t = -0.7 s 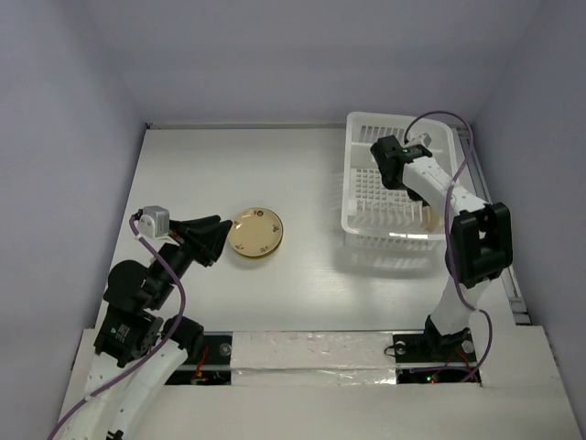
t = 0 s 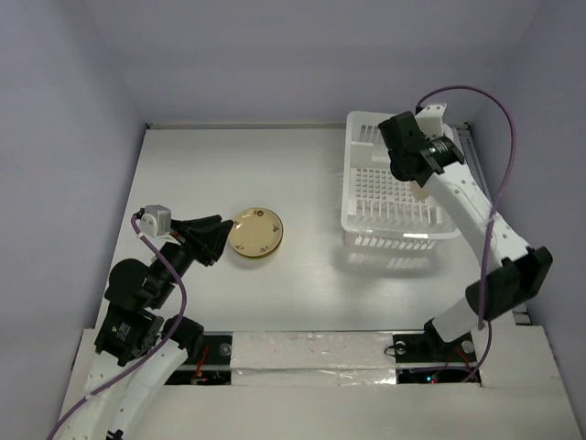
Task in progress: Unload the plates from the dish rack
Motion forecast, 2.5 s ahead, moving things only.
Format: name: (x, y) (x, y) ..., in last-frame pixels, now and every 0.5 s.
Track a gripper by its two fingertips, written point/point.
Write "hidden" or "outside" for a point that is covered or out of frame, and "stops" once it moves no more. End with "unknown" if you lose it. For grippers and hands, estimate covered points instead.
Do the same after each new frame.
cream plate with dark patch: (419, 178) (291, 187) (244, 226) (250, 234) stops
left gripper: (221, 216)/(233, 222) (210, 211)/(232, 217) (204, 210)/(234, 215) (207, 211)/(237, 216) stops
right gripper: (410, 179)/(418, 176) (313, 195)/(317, 201) (265, 221)/(269, 227) (274, 229)/(278, 235) (279, 218)/(282, 225) (278, 230)/(287, 244)

